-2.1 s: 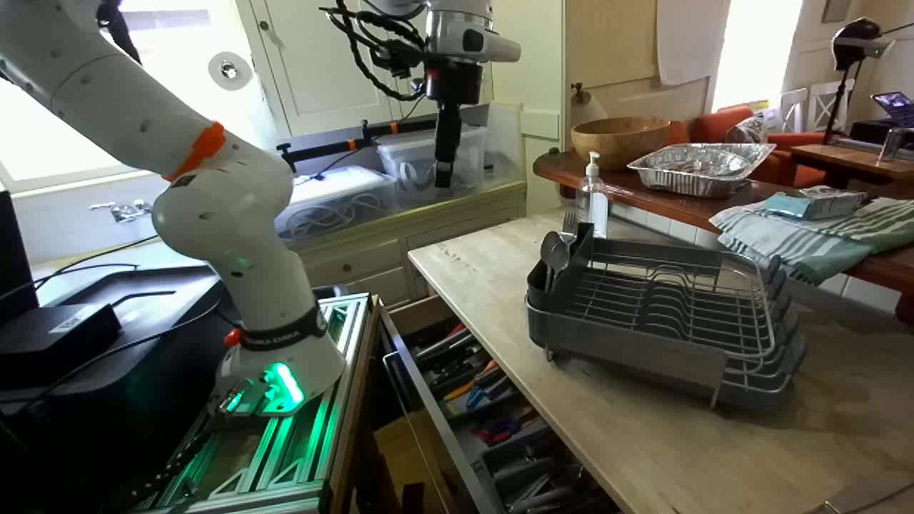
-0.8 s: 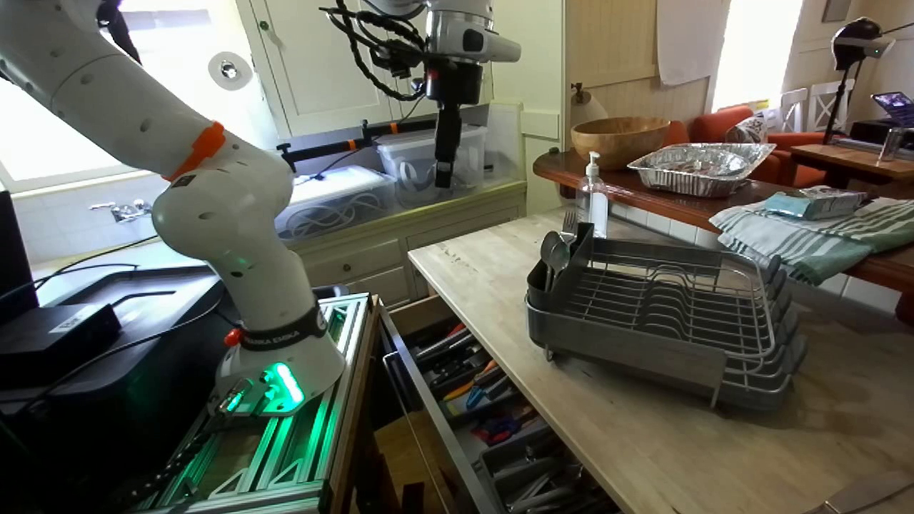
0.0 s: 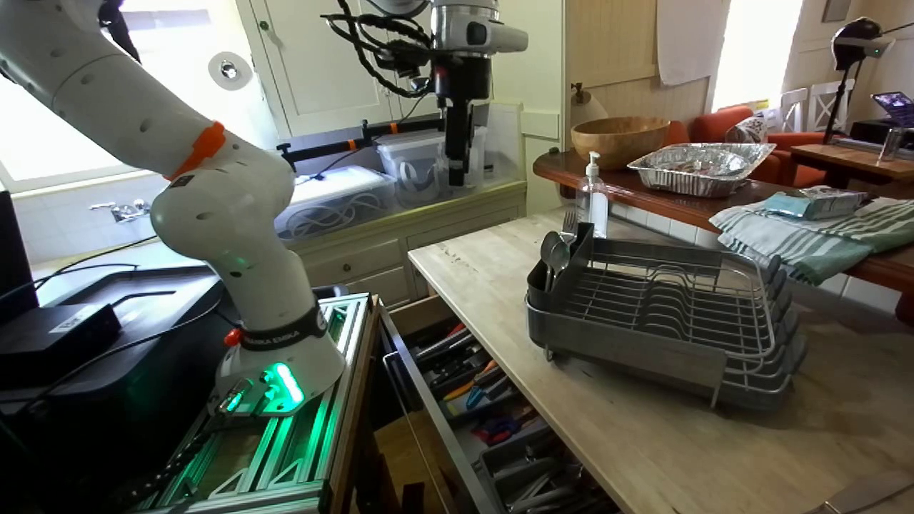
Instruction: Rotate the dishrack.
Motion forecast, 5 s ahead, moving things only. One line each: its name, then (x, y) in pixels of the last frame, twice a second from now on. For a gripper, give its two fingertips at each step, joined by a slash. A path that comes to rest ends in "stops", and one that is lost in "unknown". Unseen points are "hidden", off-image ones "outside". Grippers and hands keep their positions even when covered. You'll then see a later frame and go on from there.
gripper: (458, 187)/(462, 175) (519, 195)/(527, 175) (561, 240)/(569, 213) (574, 287)/(583, 254) (577, 286)/(586, 254) (584, 294)/(591, 262) (603, 322)/(605, 287) (607, 345)/(610, 309) (614, 352)/(615, 329) (622, 349)/(621, 344) (635, 356)/(633, 352)

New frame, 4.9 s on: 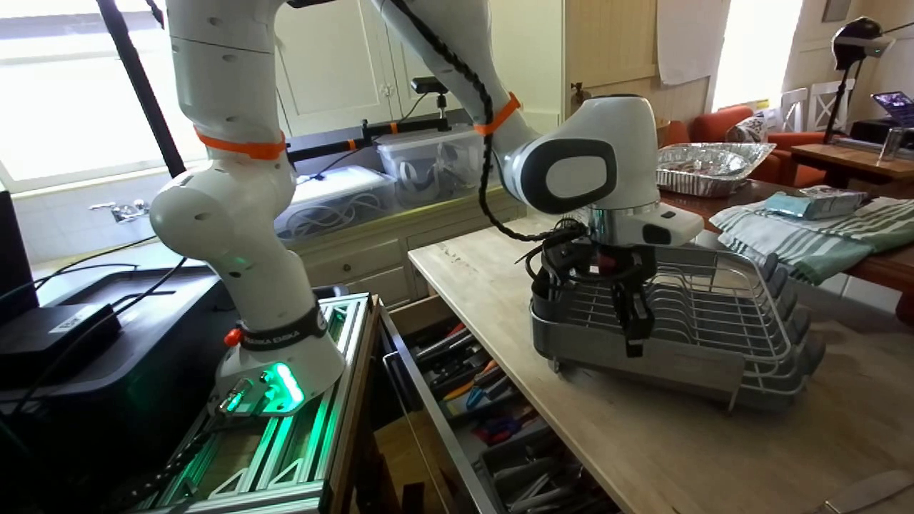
grey dish rack: (673, 324) (666, 323) (659, 322) (653, 321) (649, 320) (646, 322) (645, 325) (646, 327) (649, 330) stops
gripper: (634, 356)/(631, 351) (641, 360)/(636, 356) (647, 365)/(642, 360) (658, 364)/(651, 360) (678, 356)/(669, 354) (698, 352)/(689, 351) (713, 344)/(704, 343) (731, 343)/(721, 343) (744, 346)/(734, 346) (753, 349)/(742, 349) (753, 373)/(739, 372)

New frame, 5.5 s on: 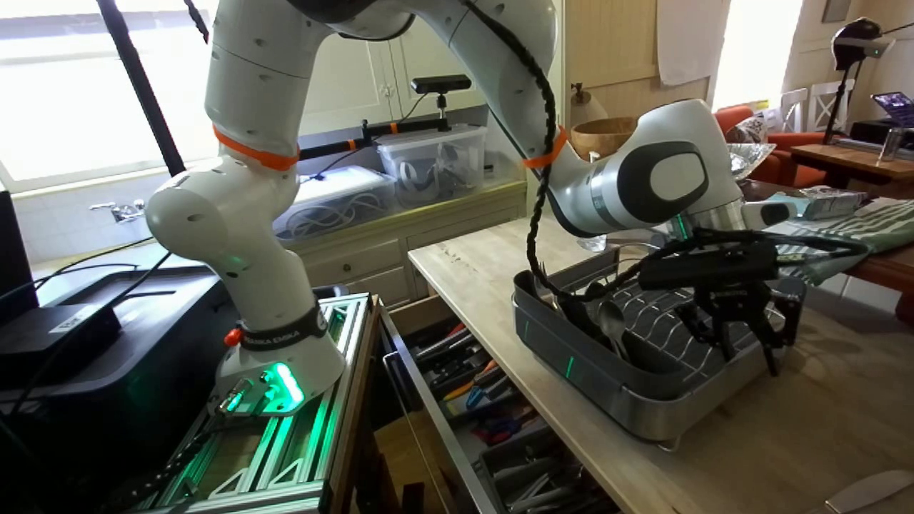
gripper: (774, 373)/(737, 371) (823, 330)/(739, 329) (782, 282)/(714, 278) (684, 265)/(642, 258) (620, 269)/(590, 260) (585, 272)/(559, 257) (578, 278)/(554, 265) (570, 279)/(561, 276) (568, 282)/(562, 281) (564, 291)/(558, 290) (566, 298)/(559, 298)

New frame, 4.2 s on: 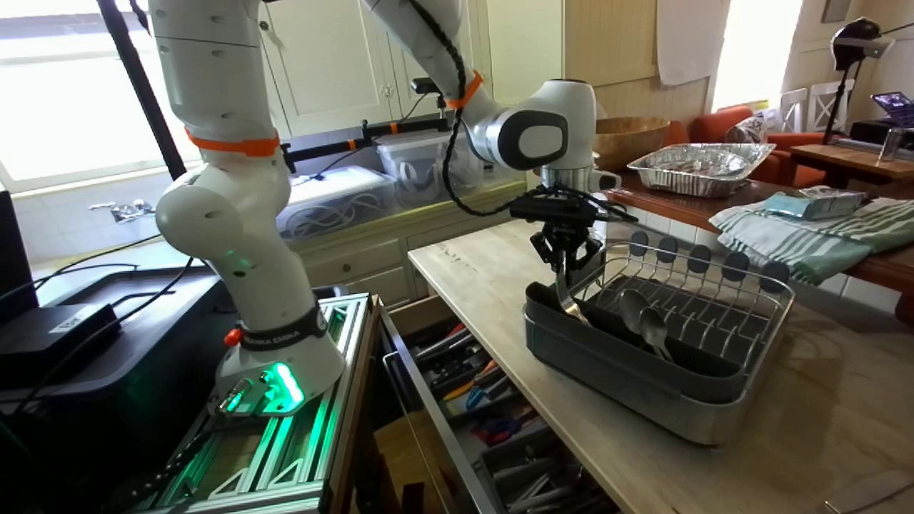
grey dish rack: (663, 336) (669, 333) (676, 330) (682, 327) (684, 318) (686, 309) (674, 304) (659, 301) (645, 298) stops
gripper: (567, 285)/(562, 284) (564, 295)/(557, 294) (567, 299)/(560, 299) (573, 301)/(566, 302) (580, 302)/(573, 304) (585, 303)/(579, 305) (588, 305)/(583, 308) (588, 309)/(584, 312) (592, 311)/(589, 314) (595, 310)/(591, 313) (597, 304)/(591, 307)

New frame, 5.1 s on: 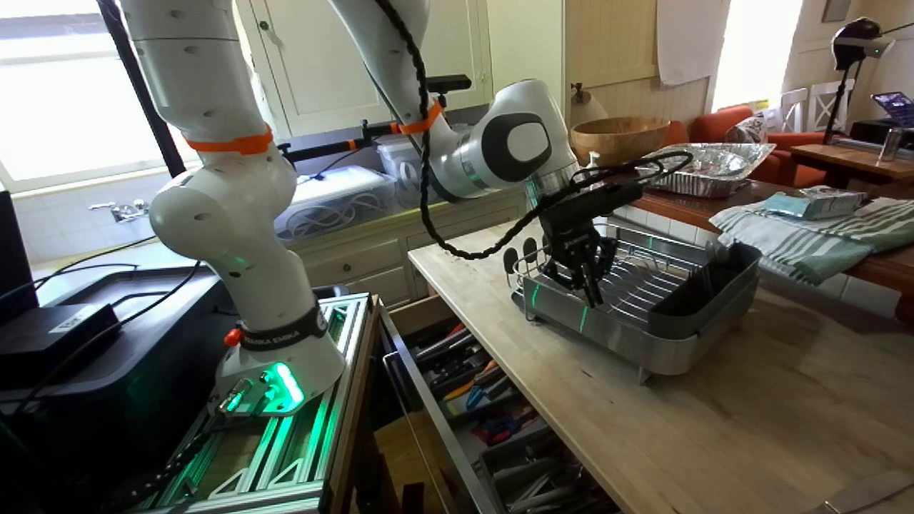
grey dish rack: (638, 297) (638, 297) (638, 297) (638, 297) (638, 297) (638, 297) (638, 297) (638, 297) (641, 298) (651, 300) (660, 304)
gripper: (598, 303)/(592, 306) (594, 306)/(581, 310) (603, 297)/(560, 307) (604, 302)/(554, 311) (600, 309)/(578, 311) (596, 308)/(571, 308) (604, 298)/(554, 300) (587, 313)/(560, 313) stops

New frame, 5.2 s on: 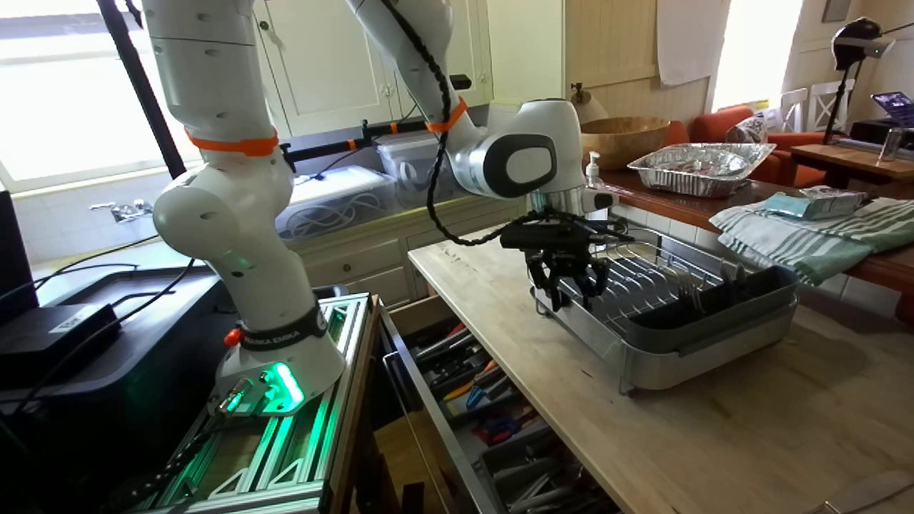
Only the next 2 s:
gripper: (586, 314)/(559, 310) (603, 303)/(556, 297) (599, 293)/(560, 282) (583, 277)/(558, 263) (567, 262)/(548, 248)

